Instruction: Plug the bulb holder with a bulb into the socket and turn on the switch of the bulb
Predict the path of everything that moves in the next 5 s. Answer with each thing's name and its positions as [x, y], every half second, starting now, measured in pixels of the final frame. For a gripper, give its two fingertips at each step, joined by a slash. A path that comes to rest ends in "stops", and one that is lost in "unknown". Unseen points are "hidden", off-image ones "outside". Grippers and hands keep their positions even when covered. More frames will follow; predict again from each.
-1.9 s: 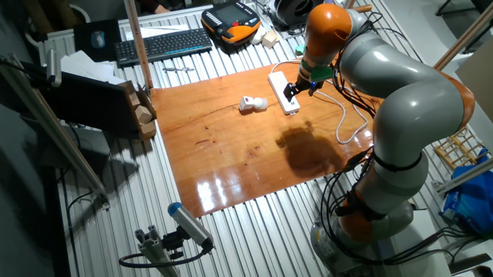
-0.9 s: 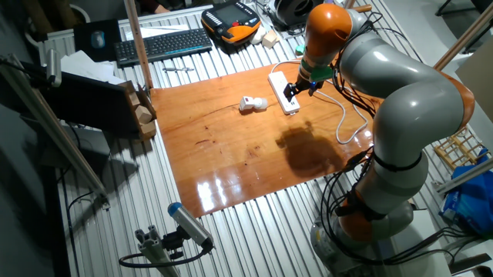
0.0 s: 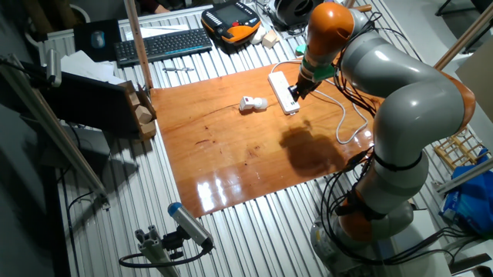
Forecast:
gripper: [294, 101]/[301, 98] [297, 100]/[298, 100] [297, 100]/[298, 100] [296, 100]/[296, 100] [290, 101]/[290, 101] [284, 103]/[284, 103] [278, 104]/[278, 104] [273, 104]/[273, 104] stops

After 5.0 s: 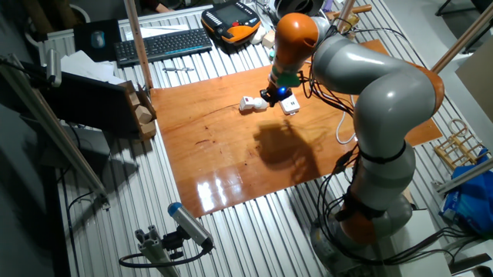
gripper: [271, 106]/[271, 106] [271, 105]/[271, 105] [268, 104]/[268, 104] [262, 104]/[262, 104] [258, 105]/[258, 105] [253, 106]/[253, 106] stops

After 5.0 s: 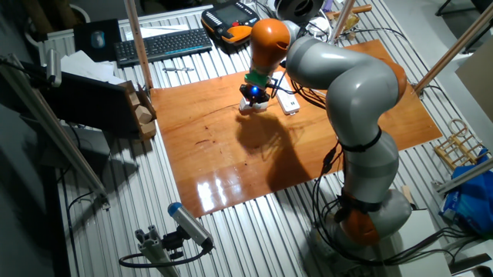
gripper: [251, 105]/[251, 105] [252, 105]/[252, 105] [252, 106]/[252, 106] [252, 106]/[252, 106] [252, 106]/[252, 106] [251, 105]/[252, 106] [249, 101]/[252, 106] [249, 99]/[251, 105] [248, 96]/[251, 105] stops

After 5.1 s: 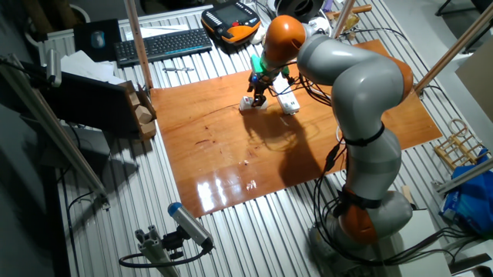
gripper: [249, 93]/[253, 106] [248, 94]/[252, 107] [247, 95]/[251, 108] [246, 96]/[250, 108] [246, 96]/[250, 109] [245, 97]/[249, 110] [244, 97]/[248, 110] [244, 97]/[248, 110] [243, 98]/[247, 110] stops

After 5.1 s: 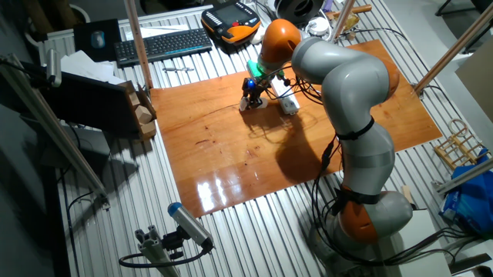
white bulb holder with bulb: [253, 104] [251, 101] [252, 98] [254, 97] [256, 96] [256, 96] [258, 95] [268, 91] [283, 92] [291, 89] [292, 89]
gripper: [243, 101]/[247, 109] [241, 99]/[245, 107] [242, 98]/[247, 105] [247, 95]/[251, 103] [247, 95]/[251, 103] [247, 95]/[251, 103] [249, 93]/[253, 101] [261, 90]/[265, 98] [272, 92]/[276, 100] [282, 88]/[285, 96] [281, 88]/[284, 96]

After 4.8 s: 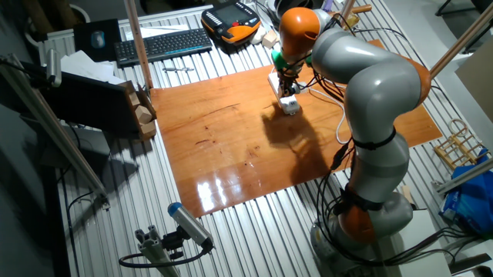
white bulb holder with bulb: [292, 89] [292, 88] [293, 88] [296, 87] [300, 84] stops
gripper: [281, 88]/[284, 96] [280, 89]/[284, 96] [280, 88]/[284, 96] [284, 87]/[287, 95] [290, 84]/[293, 92] stops

